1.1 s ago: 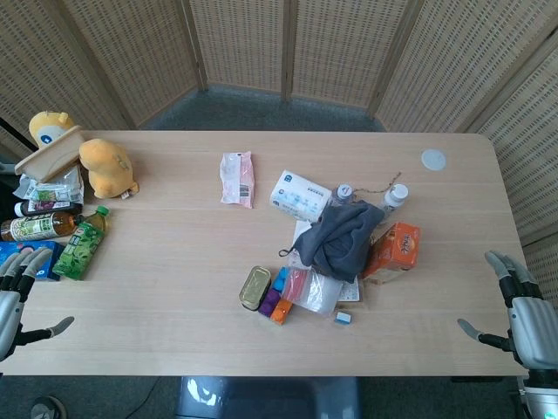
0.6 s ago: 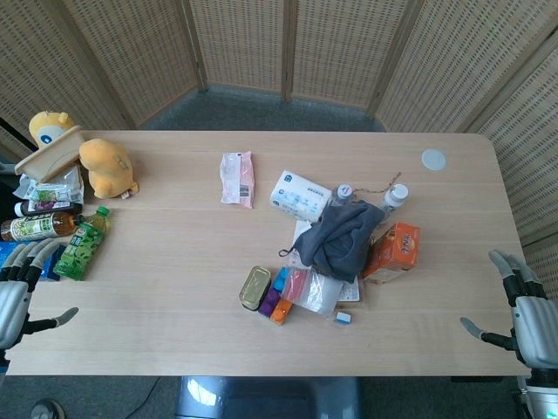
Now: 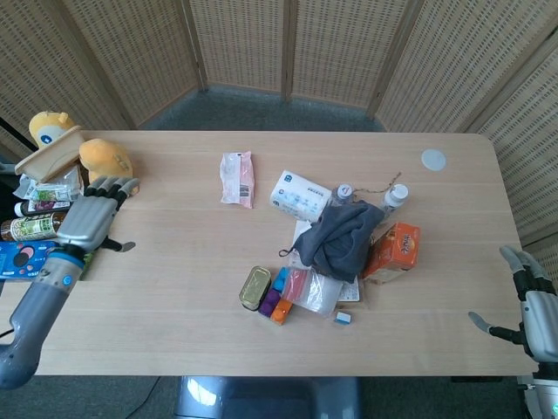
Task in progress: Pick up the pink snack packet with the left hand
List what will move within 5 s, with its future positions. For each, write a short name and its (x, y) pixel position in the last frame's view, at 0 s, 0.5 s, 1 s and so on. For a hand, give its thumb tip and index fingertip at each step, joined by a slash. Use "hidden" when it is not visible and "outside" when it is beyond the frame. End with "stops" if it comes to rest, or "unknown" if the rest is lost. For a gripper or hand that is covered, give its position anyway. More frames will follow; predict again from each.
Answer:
pink snack packet: (237, 180) (237, 180) (237, 180) (239, 181) (244, 185) (249, 219) (230, 235) stops
left robot hand: (134, 244)/(138, 181) (180, 212)/(195, 155) (206, 211)/(225, 160) (225, 221)/(244, 173) (234, 236)/(253, 190) (235, 271)/(258, 226) (213, 278)/(238, 231) (205, 255)/(235, 219) (209, 241)/(239, 221) (218, 250)/(254, 233) (223, 250)/(256, 239)
right robot hand: (469, 313)/(501, 248) (479, 307)/(514, 244) (486, 304)/(524, 242) (491, 302)/(531, 241) (493, 301)/(534, 240) (495, 302)/(538, 239) (495, 302)/(539, 240) (494, 302)/(537, 240) (495, 301)/(538, 240) (499, 300)/(543, 239) (500, 299)/(545, 239)

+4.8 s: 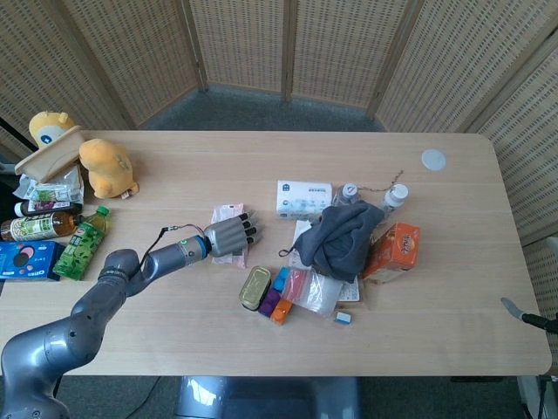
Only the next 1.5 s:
pink snack packet: (229, 235) (225, 234) (225, 223) (212, 209)
left robot hand: (222, 251)/(260, 238) (223, 248)/(249, 240) (224, 238)/(249, 231) (215, 229)/(242, 220)
right robot hand: (501, 299)/(548, 238) (498, 300)/(542, 239) (490, 303)/(532, 241) (490, 305)/(533, 241)

